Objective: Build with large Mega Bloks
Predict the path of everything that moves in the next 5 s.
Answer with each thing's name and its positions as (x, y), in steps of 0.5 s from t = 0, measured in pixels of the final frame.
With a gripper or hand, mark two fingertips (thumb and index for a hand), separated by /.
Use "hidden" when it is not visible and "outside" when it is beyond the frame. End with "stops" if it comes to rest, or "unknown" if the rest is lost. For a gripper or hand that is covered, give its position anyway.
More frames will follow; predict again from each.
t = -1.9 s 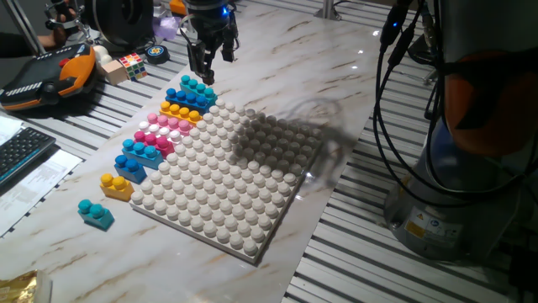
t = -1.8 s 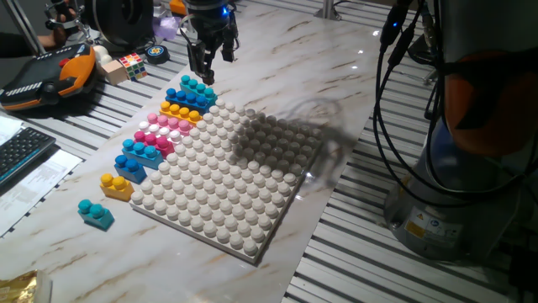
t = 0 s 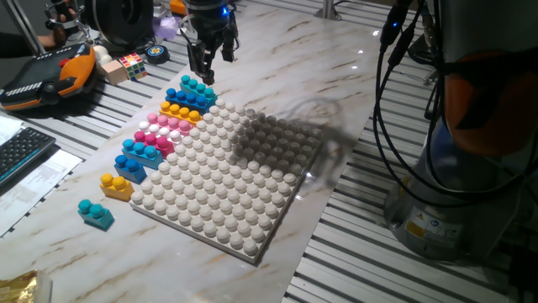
human hand: (61, 30)/(65, 37) (61, 30)/(65, 37) (61, 30)/(65, 37) (61, 29)/(65, 36) (61, 29)/(65, 35) (61, 29)/(65, 35) (61, 29)/(65, 35) (59, 26)/(64, 33) (47, 18)/(53, 24) (36, 11)/(43, 17) (29, 9)/(36, 15)
gripper: (207, 81)/(228, 59) (207, 81)/(228, 59) (207, 81)/(228, 59) (212, 81)/(225, 63) (218, 78)/(222, 70) (220, 74)/(220, 74) stops

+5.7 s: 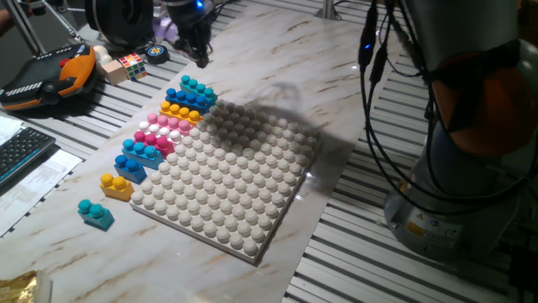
human hand: (20, 7)/(27, 11) (20, 7)/(27, 11) (22, 8)/(28, 13) (22, 8)/(29, 13) (22, 8)/(29, 13) (24, 10)/(30, 16) (27, 13)/(34, 20) stops
gripper: (205, 65)/(205, 65) (194, 61)/(194, 61) (195, 62)/(195, 62) (188, 65)/(195, 59) (183, 68)/(196, 58) (185, 71)/(197, 61) (186, 78)/(198, 67) (190, 84)/(202, 73) stops

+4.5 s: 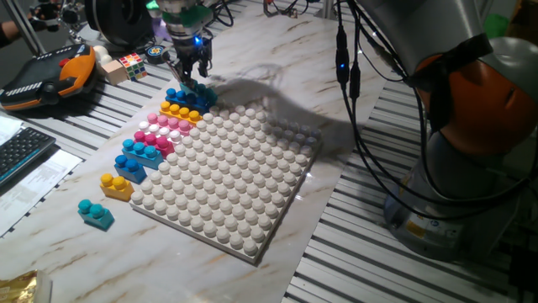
long teal block: (198, 91) (198, 91) (198, 91) (198, 91) (199, 91) (200, 89) (201, 82) (208, 80) (215, 81) stops
human hand: (30, 18)/(37, 24) (29, 16)/(36, 23) (28, 15)/(34, 21) (27, 14)/(34, 21) (29, 15)/(35, 22) (29, 14)/(35, 21) (22, 8)/(29, 14) (23, 8)/(30, 13) (26, 10)/(33, 16) (25, 9)/(31, 15) (22, 8)/(28, 13)
gripper: (192, 87)/(204, 77) (191, 86)/(203, 76) (191, 88)/(203, 78) (193, 93)/(204, 83) (196, 97)/(206, 88) (197, 94)/(205, 87) (198, 84)/(205, 77) (205, 78)/(212, 71) (213, 83)/(221, 75) stops

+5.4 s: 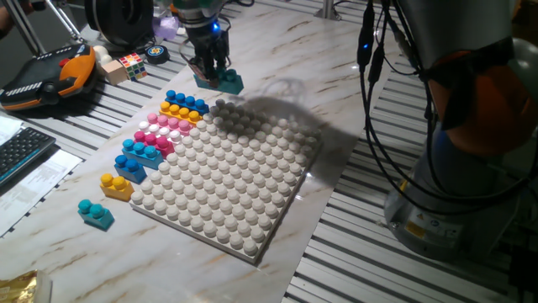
long teal block: (219, 81) (231, 91) (236, 100) (240, 111) stops
human hand: (19, 7)/(26, 12) (26, 10)/(33, 16) (29, 12)/(35, 19) (30, 15)/(37, 22) (30, 16)/(37, 23) (30, 17)/(37, 24) (30, 17)/(37, 24) (30, 17)/(37, 24) (26, 14)/(33, 20) (20, 8)/(27, 14) (15, 5)/(22, 10)
gripper: (215, 84)/(222, 75) (228, 93)/(235, 84) (234, 105)/(241, 96) (237, 113)/(244, 105) (237, 116)/(244, 107) (236, 118)/(243, 110) (236, 120)/(243, 112) (235, 119)/(243, 111) (228, 116)/(244, 99) (210, 105)/(230, 86) (195, 101)/(214, 82)

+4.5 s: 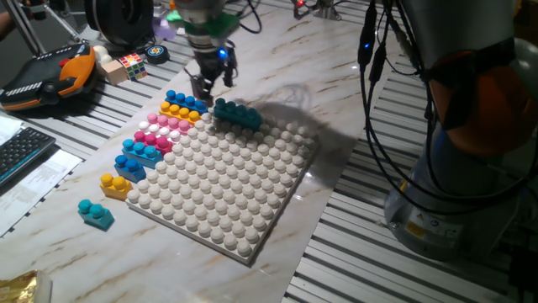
long dark blue block: (186, 104) (186, 104) (186, 104) (186, 104) (186, 104) (186, 104) (186, 104) (186, 102) (188, 97) (192, 95) (198, 96)
gripper: (210, 105)/(230, 86) (195, 101)/(214, 82) (188, 102)/(207, 84) (189, 101)/(207, 84) (189, 102)/(205, 85) (183, 105)/(199, 88) (184, 106)/(196, 92) (187, 106)/(195, 97) (188, 102)/(193, 96) (190, 90)/(196, 84) (195, 90)/(202, 84)

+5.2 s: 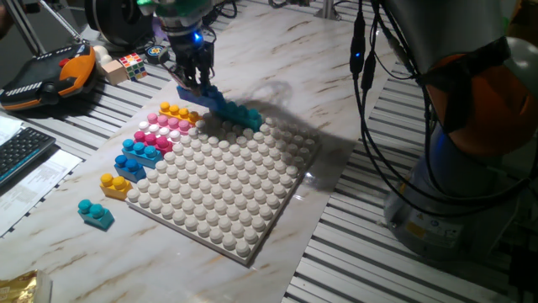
long dark blue block: (201, 96) (209, 105) (218, 114) (221, 118) (222, 120) (223, 121) (224, 125) (225, 129) (225, 132) stops
human hand: (17, 5)/(24, 10) (21, 9)/(28, 15) (25, 13)/(32, 19) (25, 13)/(32, 20) (22, 10)/(29, 17) (21, 9)/(27, 16) (23, 11)/(30, 18) (25, 13)/(32, 19) stops
gripper: (198, 93)/(205, 87) (209, 105)/(216, 98) (217, 114)/(224, 107) (218, 115)/(226, 109) (218, 115)/(225, 108) (219, 118)/(226, 111) (222, 123)/(229, 117) (223, 129)/(230, 122) (224, 132)/(231, 125) (224, 134)/(231, 127) (217, 133)/(231, 120)

